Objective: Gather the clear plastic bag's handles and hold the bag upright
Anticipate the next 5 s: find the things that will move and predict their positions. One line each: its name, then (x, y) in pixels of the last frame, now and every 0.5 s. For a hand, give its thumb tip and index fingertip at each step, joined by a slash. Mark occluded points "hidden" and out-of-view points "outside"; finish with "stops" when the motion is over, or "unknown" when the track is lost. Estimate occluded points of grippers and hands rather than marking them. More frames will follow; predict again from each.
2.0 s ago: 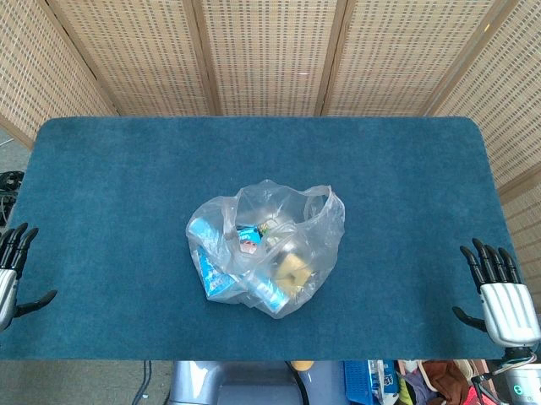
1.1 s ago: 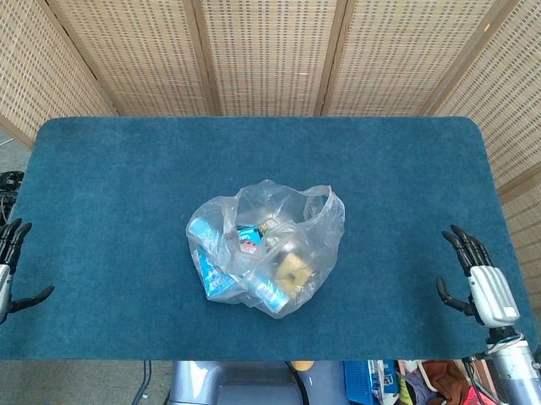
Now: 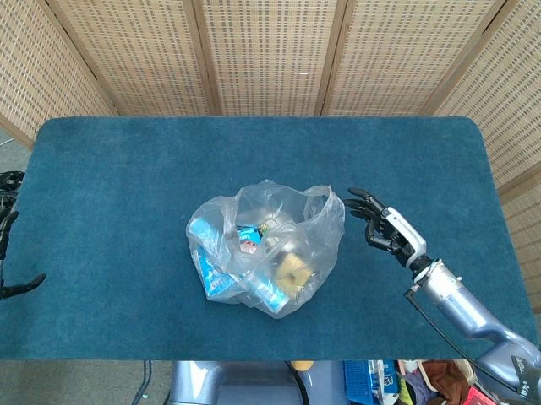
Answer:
clear plastic bag with groceries: (265, 248) (265, 248) (262, 248) (260, 248) (258, 246) (255, 246) (254, 249) stops
left robot hand: (46, 275)/(18, 212) (48, 274)/(21, 212) (48, 273)/(22, 211) (48, 272)/(22, 211) (49, 272)/(22, 211) (50, 272)/(23, 211) (63, 269)/(40, 207) (101, 255)/(83, 191) (145, 243)/(132, 181) (177, 243)/(173, 185) (207, 243)/(208, 186)
right robot hand: (373, 219)/(348, 190) (359, 226)/(331, 199) (328, 224)/(297, 203) (306, 213)/(276, 191) (295, 196)/(268, 170) (274, 194)/(255, 160) (252, 214)/(242, 169) (246, 226)/(235, 178) (245, 224)/(235, 177) stops

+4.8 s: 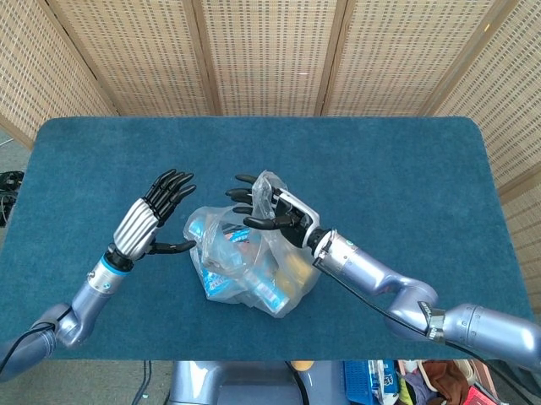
left robot hand: (196, 243)/(196, 186) (224, 244)/(226, 186) (229, 230)/(230, 179) (233, 217)/(233, 170) (222, 197)/(217, 146) (213, 181)/(206, 126) (220, 181)/(214, 126) (229, 179)/(225, 126) (237, 182)/(237, 129) (245, 183)/(246, 131) (250, 184)/(252, 131)
right robot hand: (243, 221)/(235, 176) (245, 220)/(238, 175) (251, 220)/(243, 177) (254, 223)/(247, 180) (245, 233)/(233, 190) (234, 241)/(219, 200) (223, 242)/(210, 202) (215, 243)/(205, 204) (211, 245)/(201, 207) (208, 246)/(199, 209) (204, 246)/(196, 209)

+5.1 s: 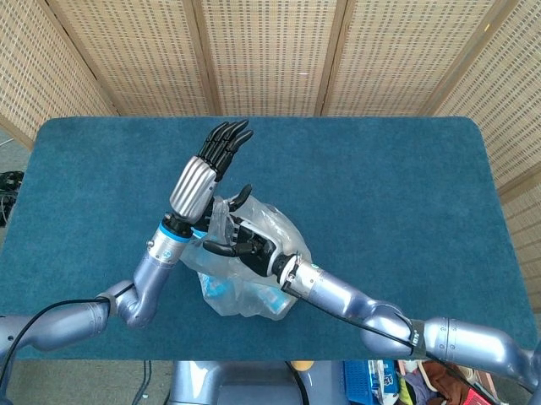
left robot hand: (250, 185)/(253, 132) (249, 184)/(249, 129) (246, 184)/(244, 128) (246, 183)/(243, 126) (243, 182)/(239, 125) (238, 181)/(233, 125) (237, 187)/(228, 125) (235, 200)/(224, 123) (224, 204)/(219, 125) (213, 204)/(208, 124) (176, 191)/(161, 111)
right robot hand: (203, 245)/(196, 208) (201, 242)/(196, 207) (203, 241)/(196, 206) (205, 232)/(200, 198) (208, 224)/(204, 191) (209, 222)/(204, 188) (209, 223)/(203, 190) (210, 221)/(204, 188) (211, 219)/(205, 187) (212, 218)/(206, 186) (211, 214)/(206, 182)

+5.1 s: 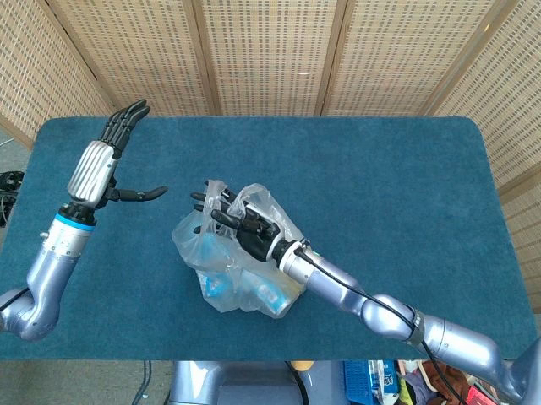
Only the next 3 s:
clear plastic bag with groceries: (240, 250) (239, 248) (239, 245) (238, 242) (242, 243) (249, 240) (251, 239)
left robot hand: (167, 188)/(150, 108) (117, 178)/(86, 98) (90, 173)/(51, 94) (84, 172)/(42, 94) (83, 174)/(41, 96) (69, 184)/(26, 109) (56, 197)/(14, 124)
right robot hand: (211, 213)/(205, 181) (208, 211)/(204, 180) (204, 206)/(201, 176) (200, 199)/(195, 171) (201, 200)/(199, 185) (205, 184)/(210, 176) (206, 178)/(212, 171)

